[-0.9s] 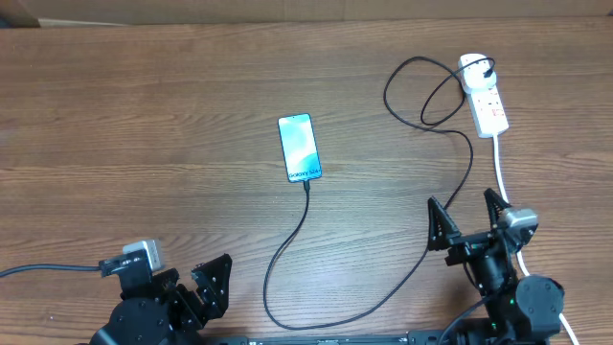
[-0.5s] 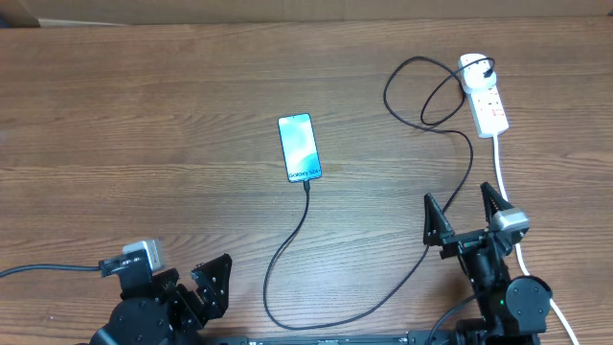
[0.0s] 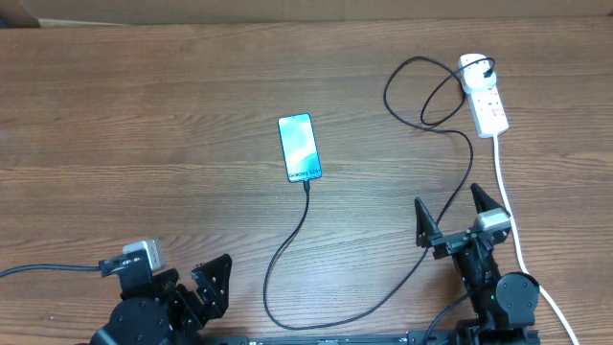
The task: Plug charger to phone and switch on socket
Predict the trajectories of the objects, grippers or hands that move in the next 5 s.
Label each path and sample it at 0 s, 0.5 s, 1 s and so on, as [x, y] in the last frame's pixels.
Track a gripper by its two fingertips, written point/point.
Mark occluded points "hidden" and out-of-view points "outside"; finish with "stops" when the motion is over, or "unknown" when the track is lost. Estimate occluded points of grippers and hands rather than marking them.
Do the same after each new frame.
robot's left gripper: [179, 272]/[226, 259] [179, 272]/[226, 259] [179, 272]/[226, 259] [179, 272]/[226, 259] [179, 272]/[226, 259] [179, 272]/[226, 259] [199, 207]/[245, 209] [202, 183]/[251, 207] [152, 178]/[214, 189] [140, 191]/[199, 190] [136, 200]/[191, 192]

